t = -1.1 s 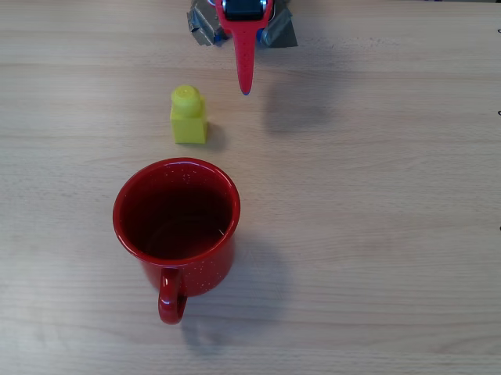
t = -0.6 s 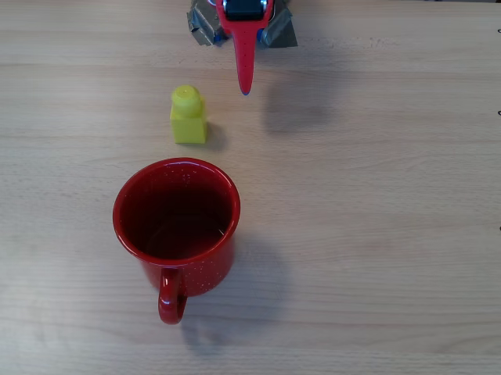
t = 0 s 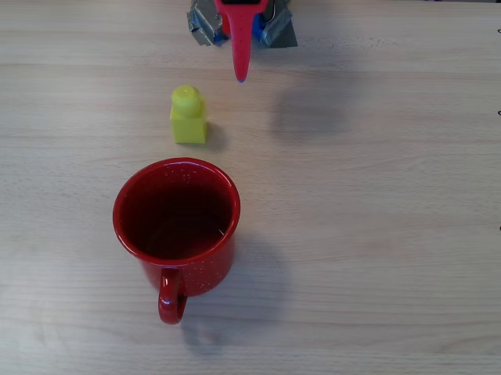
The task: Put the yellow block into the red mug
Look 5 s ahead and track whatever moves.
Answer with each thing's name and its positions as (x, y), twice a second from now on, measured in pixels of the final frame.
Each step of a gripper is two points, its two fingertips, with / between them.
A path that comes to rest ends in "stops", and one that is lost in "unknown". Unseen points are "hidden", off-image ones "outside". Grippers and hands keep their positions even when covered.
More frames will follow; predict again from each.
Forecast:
yellow block: (189, 116) (189, 116) (189, 116) (189, 116) (189, 116) (189, 116) (189, 111) (189, 104) (191, 83) (192, 48) (189, 57)
red and blue gripper: (241, 80)/(241, 81) (225, 46)/(226, 47) (185, 66)/(200, 49) (144, 87)/(173, 51) (158, 107)/(182, 67) (173, 127)/(191, 83) (180, 130)/(192, 91) (184, 125)/(191, 93) (185, 104)/(192, 73) (185, 73)/(193, 42) (180, 88)/(190, 55)

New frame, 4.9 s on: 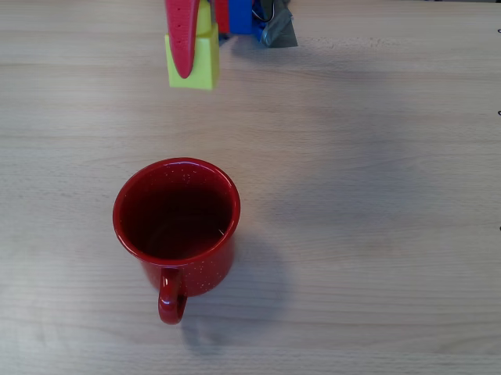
yellow block: (193, 45) (176, 103) (179, 170) (171, 201) (179, 232) stops
red and blue gripper: (184, 77)/(193, 44) (165, 135)/(182, 98) (169, 199)/(184, 162) (160, 230)/(177, 195) (144, 254)/(178, 198) (153, 218)/(175, 187) (162, 183)/(172, 176) (188, 97)/(194, 99) (211, 63)/(215, 67) (230, 72)/(232, 75) (248, 81)/(249, 83)

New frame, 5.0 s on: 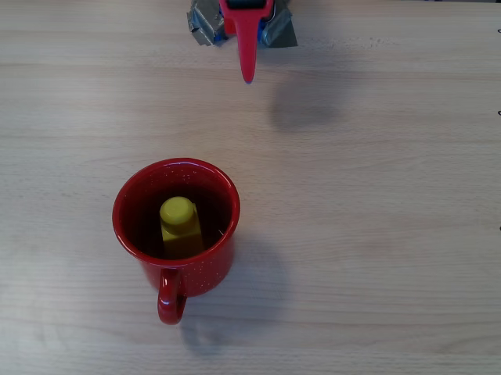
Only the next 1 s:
red and blue gripper: (248, 81)/(249, 83) (243, 89)/(243, 91) (243, 89)/(243, 91)

